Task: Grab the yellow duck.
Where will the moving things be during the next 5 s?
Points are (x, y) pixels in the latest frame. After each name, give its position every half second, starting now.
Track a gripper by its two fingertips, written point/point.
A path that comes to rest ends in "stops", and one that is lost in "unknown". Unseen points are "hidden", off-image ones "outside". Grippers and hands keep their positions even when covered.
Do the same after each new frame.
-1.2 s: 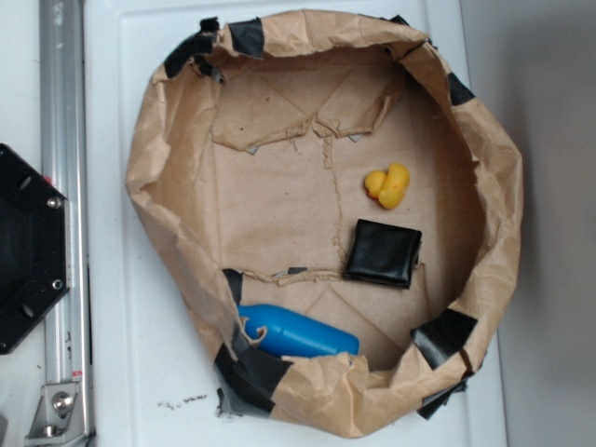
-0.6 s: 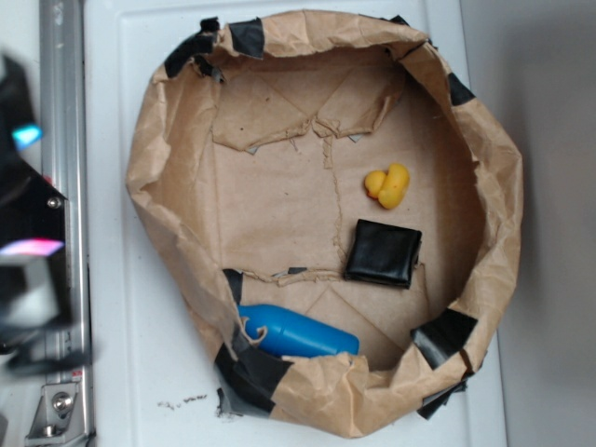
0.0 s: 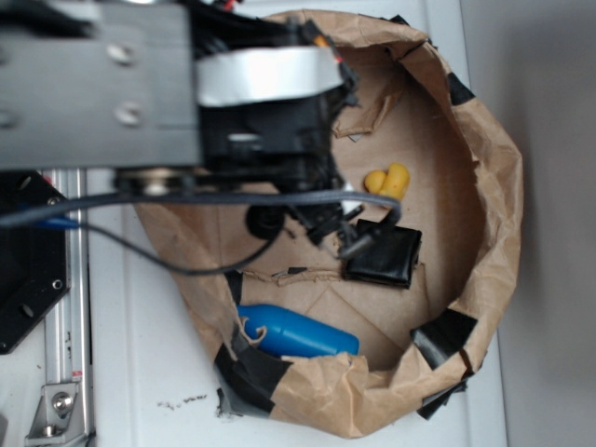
yellow rubber duck: (387, 186) (387, 186) (387, 186) (387, 186) (387, 186) (387, 186) (391, 177) (397, 177) (408, 176) hidden hidden
black leather wallet: (383, 253) (383, 253) (383, 253) (383, 253) (383, 253) (383, 253) (383, 253) (383, 253) (378, 255) (366, 258) (357, 257)
black robot gripper: (331, 228)/(312, 107) (371, 222)/(347, 116) (384, 220)/(367, 126) (385, 216)/(367, 127) (387, 213)/(367, 129) (389, 209)/(367, 130) (388, 192)/(365, 117) (400, 184)/(377, 113) (417, 199)/(398, 123) (431, 241)/(420, 156) (423, 248)/(413, 161)

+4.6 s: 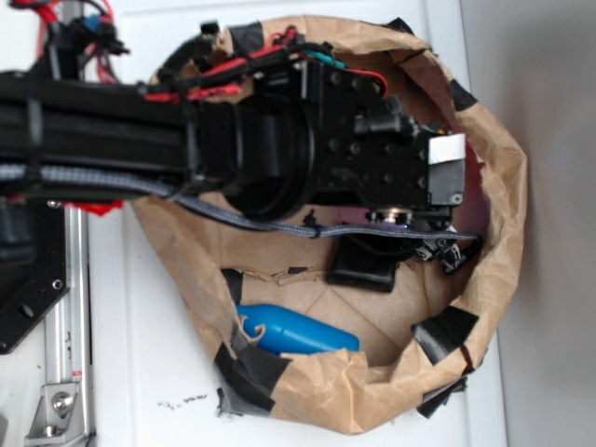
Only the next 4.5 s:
black leather wallet: (364, 259) (355, 257) (341, 256) (338, 254) stops
black robot gripper: (434, 250)/(425, 163) (421, 247)/(411, 160) (403, 242)/(393, 155) (399, 224)/(391, 135) (399, 211)/(393, 122) (406, 207)/(401, 121) (415, 205)/(410, 121) (425, 202)/(420, 121) (408, 194)/(404, 137) (376, 193)/(371, 146)

